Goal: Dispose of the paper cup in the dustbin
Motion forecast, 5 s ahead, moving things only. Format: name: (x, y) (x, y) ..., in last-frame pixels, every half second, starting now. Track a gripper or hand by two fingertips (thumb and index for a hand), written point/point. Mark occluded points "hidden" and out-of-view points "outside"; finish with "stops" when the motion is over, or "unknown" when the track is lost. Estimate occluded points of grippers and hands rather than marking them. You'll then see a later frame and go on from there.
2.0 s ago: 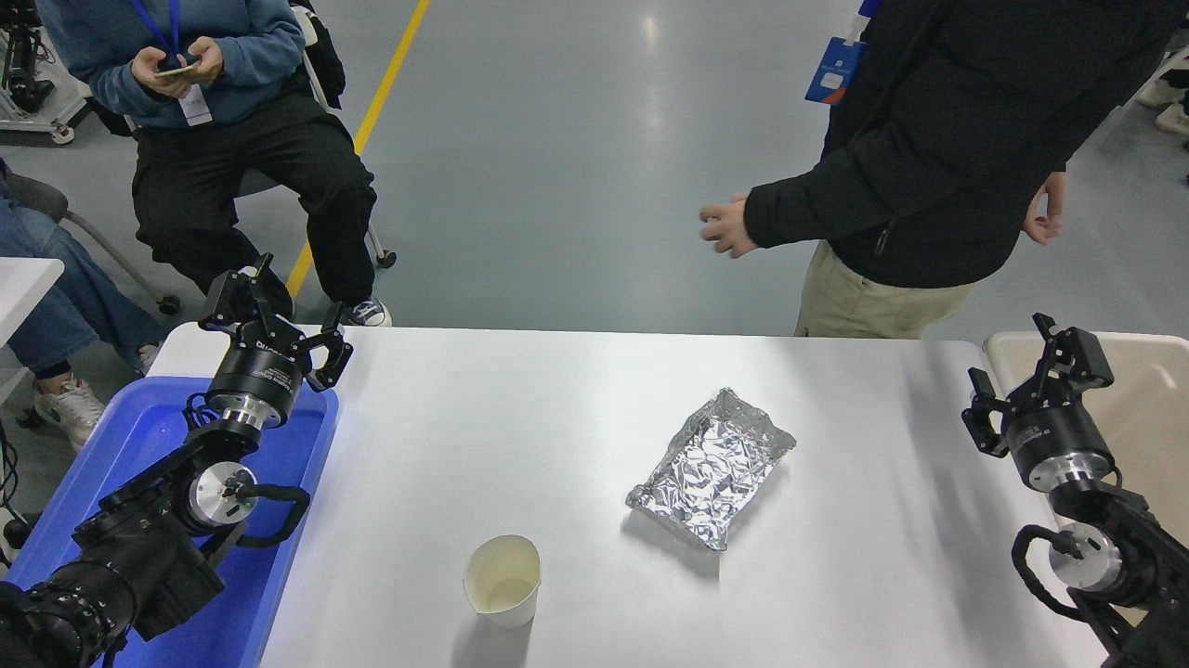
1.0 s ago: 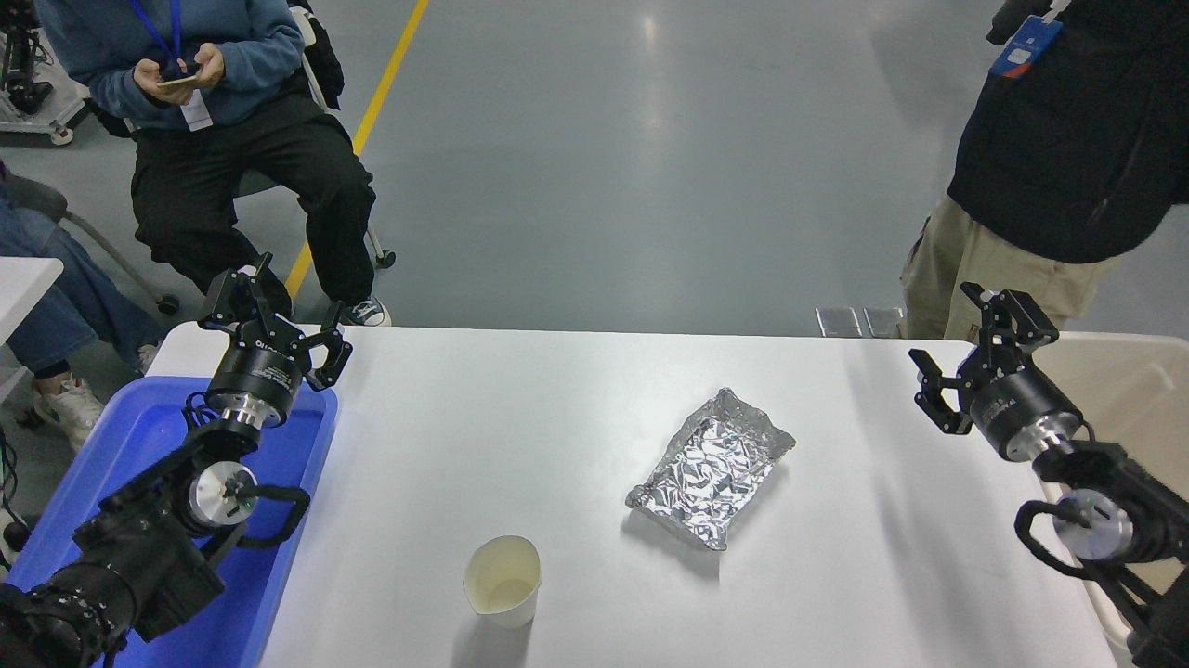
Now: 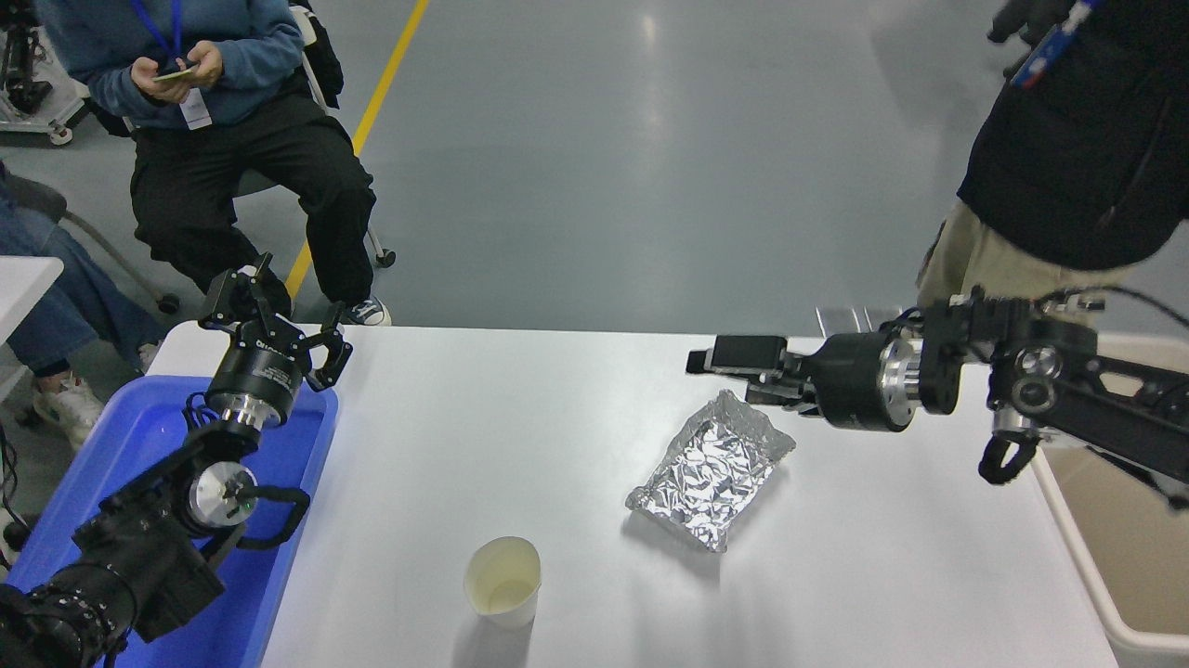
white paper cup: (503, 579) (503, 579) (503, 579) (503, 579) (503, 579) (503, 579) (503, 579) (507, 580) (505, 579) (491, 553) (458, 515)
robot's right gripper: (686, 356)/(738, 386) (553, 513)/(622, 489) (498, 557)/(570, 520) (513, 545)/(585, 522) (518, 541)/(591, 535) (506, 555)/(579, 559) (507, 572)/(580, 579) (525, 581)/(546, 583) (526, 582)/(526, 582) (513, 546)/(513, 546) (482, 509)/(482, 509)

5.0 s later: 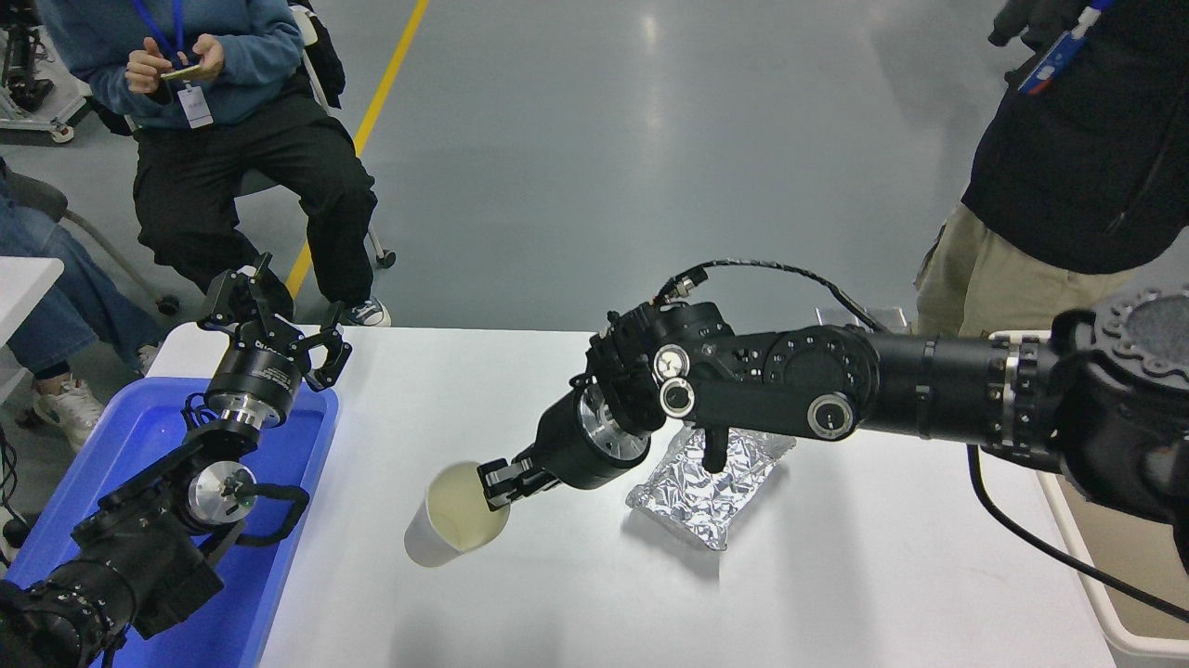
white paper cup: (457, 514) (466, 438) (516, 353) (644, 277) (853, 234) (1041, 244) (1154, 275) hidden hidden (1109, 577) hidden
standing person's left hand: outside outside outside outside (998, 22)/(966, 15) (978, 96)/(963, 100) outside outside outside outside outside
robot's right gripper: (481, 507)/(481, 507) (477, 433)/(477, 433) (545, 342)/(545, 342) (643, 250)/(643, 250) (880, 216)/(880, 216) (1089, 246)/(1089, 246) outside outside outside outside outside

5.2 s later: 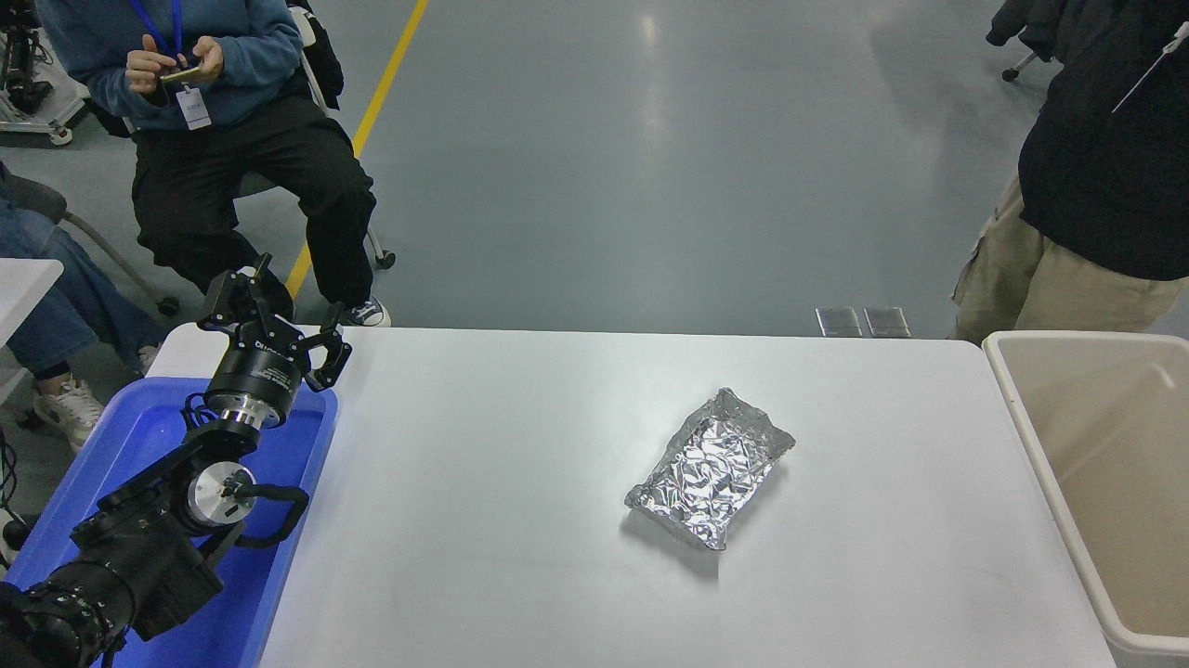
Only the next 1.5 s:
robot's right gripper: outside (1187, 356)/(1178, 429) (1096, 286)/(1048, 350) (1009, 271)/(945, 323)

